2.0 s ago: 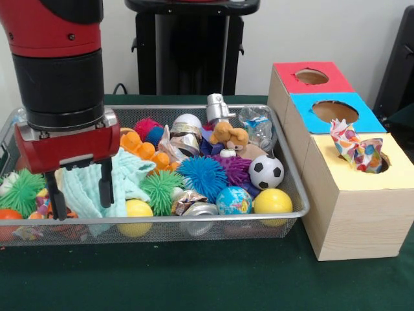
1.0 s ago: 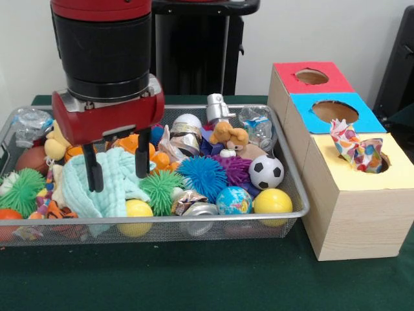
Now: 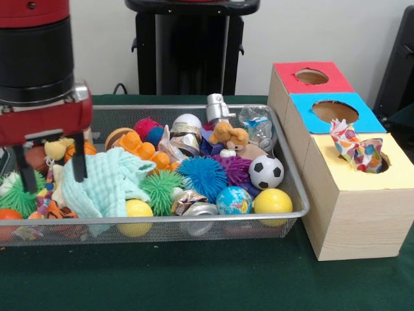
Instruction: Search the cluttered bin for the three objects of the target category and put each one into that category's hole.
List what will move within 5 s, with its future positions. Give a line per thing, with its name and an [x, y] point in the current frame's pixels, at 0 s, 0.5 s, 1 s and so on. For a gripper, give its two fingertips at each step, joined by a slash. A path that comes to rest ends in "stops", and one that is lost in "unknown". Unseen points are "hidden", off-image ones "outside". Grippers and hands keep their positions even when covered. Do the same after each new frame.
gripper: [71, 185]/[35, 195] [57, 165]/[22, 174] [80, 163]/[48, 172] [102, 183]/[72, 193] [117, 203]/[89, 214] [115, 204]/[87, 214] [69, 185]/[37, 193] [50, 172]/[18, 179] [81, 160]/[53, 168] [94, 159]/[68, 167] [108, 189]/[83, 198]

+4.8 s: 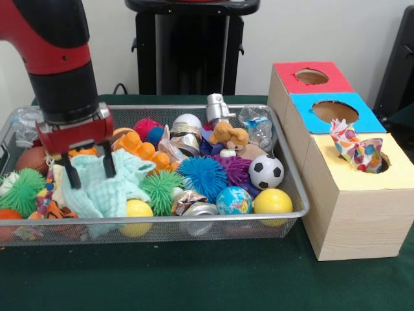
mint green cloth: [104, 186] [112, 194] [111, 196] [118, 196] [184, 178] [267, 135] [259, 117] [212, 105] [195, 148] [185, 152] [185, 152]
gripper: [106, 185]/[81, 194] [121, 206]/[97, 215] [109, 214]/[109, 214] [125, 206]/[125, 206] [213, 167]/[213, 167] [288, 124]/[288, 124] [261, 110]/[261, 110] [215, 96]/[204, 98] [215, 90]/[190, 94] [220, 104]/[194, 108] [183, 135]/[156, 139]

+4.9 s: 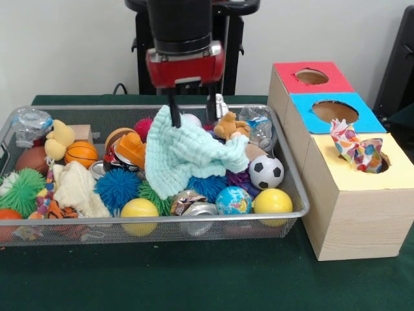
gripper: [203, 126]/[176, 130] [135, 142]/[106, 144] [85, 153]/[54, 154] [68, 190]/[39, 193] [74, 210]/[47, 213] [59, 209]/[34, 212] [55, 200]/[30, 204] [44, 180]/[18, 186] [16, 167]/outside [27, 172]/[0, 177] [48, 188]/[23, 193]

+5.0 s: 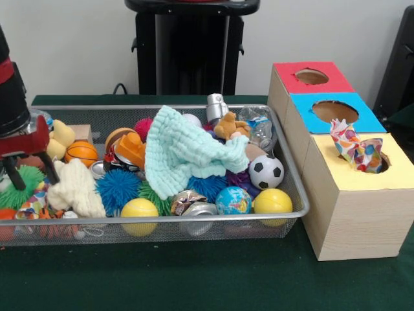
crumpled polka-dot paper: [36, 200] [39, 203] [41, 207] [46, 207] [62, 194] [106, 157] [149, 120] [176, 102] [201, 104] [230, 103] [259, 92]
cream cloth: [76, 190] [78, 193] [80, 195] [83, 196] [98, 201] [85, 207] [69, 208] stops
striped tiger plush toy: [58, 224] [60, 225] [61, 227] [68, 227] [97, 216] [111, 207] [108, 205] stops
gripper: [46, 186]/[21, 191] [57, 204]/[33, 209] [60, 223]/[36, 228] [52, 229]/[52, 229] [76, 223]/[76, 223] [126, 183]/[126, 183] [175, 147]/[175, 147] [194, 128]/[194, 128] [215, 129]/[215, 129] [244, 130]/[244, 130] [270, 120]/[270, 120]

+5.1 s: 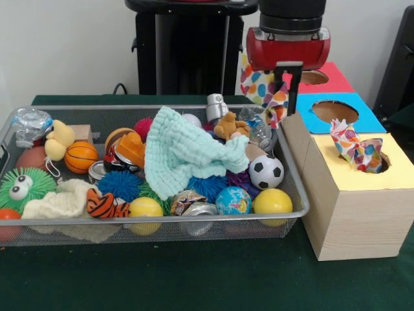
crumpled polka-dot paper: [265, 89] [294, 89] [322, 102] [336, 129] [343, 138] [347, 142] [349, 136] [350, 127] [353, 134] [358, 145] [357, 147]
crumpled polka-dot paper: [356, 148] [356, 148] [357, 149] [363, 156] [369, 164] [371, 168] [371, 168] hidden hidden hidden hidden
gripper: [277, 117]/[277, 117] [306, 114]/[306, 114] [336, 127]/[336, 127] [349, 154]/[349, 154] [359, 174]/[359, 174] [360, 172]/[360, 172] [360, 164]/[360, 164] [358, 143]/[358, 143] [362, 159]/[362, 159] [371, 181]/[371, 181] [371, 186]/[371, 186]

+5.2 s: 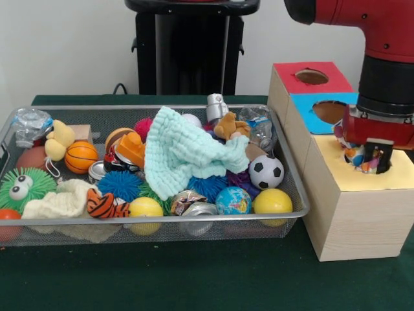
crumpled polka-dot paper: [356, 148] hidden hidden hidden hidden [350, 156] [349, 141] stops
wooden three-hole sorting box: [341, 163] [334, 162] [335, 162] [335, 163] [335, 162] [334, 159] [334, 155] stops
gripper: [367, 187]/[367, 187] [337, 207]/[337, 207] [344, 208]/[343, 208] [347, 208]/[345, 208] [344, 206]/[342, 206] [344, 179]/[341, 179] [344, 157]/[340, 157] [342, 157]/[342, 157] [342, 156]/[342, 156] [363, 154]/[339, 155] [361, 155]/[336, 157]

